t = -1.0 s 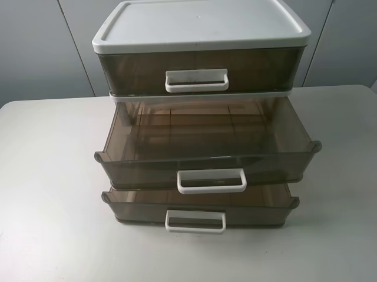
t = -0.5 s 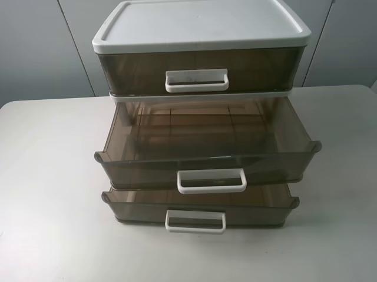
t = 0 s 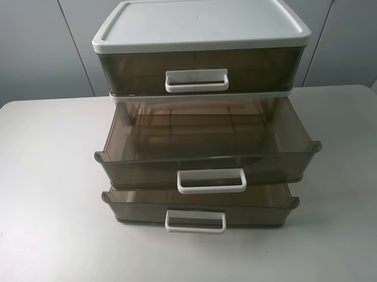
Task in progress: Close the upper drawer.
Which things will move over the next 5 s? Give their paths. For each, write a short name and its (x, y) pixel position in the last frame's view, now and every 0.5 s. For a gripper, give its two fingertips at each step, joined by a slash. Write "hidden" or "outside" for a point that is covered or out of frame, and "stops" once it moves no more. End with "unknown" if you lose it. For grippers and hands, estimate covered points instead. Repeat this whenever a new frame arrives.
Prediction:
translucent brown drawer with white handle: (205, 142) (205, 142) (205, 142) (205, 142) (205, 142) (205, 140) (205, 131) (200, 114) (199, 111) (199, 109) (199, 108)
black robot gripper: outside outside outside outside (216, 254)/(255, 271) (216, 250)/(246, 262) (201, 239)/(224, 248) (181, 209)/(203, 216) (180, 208)/(204, 218) (179, 206)/(204, 219) (201, 216)/(224, 228)

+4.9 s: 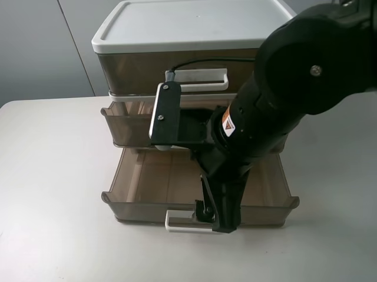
translucent brown drawer with white handle: (199, 109) (200, 105) (199, 99) stops
black robot gripper: (201, 218)/(224, 230) (200, 205)/(220, 216) (196, 190)/(216, 200) (186, 184)/(206, 194) (190, 190)/(211, 209) (280, 132)/(264, 202) outside outside outside outside outside

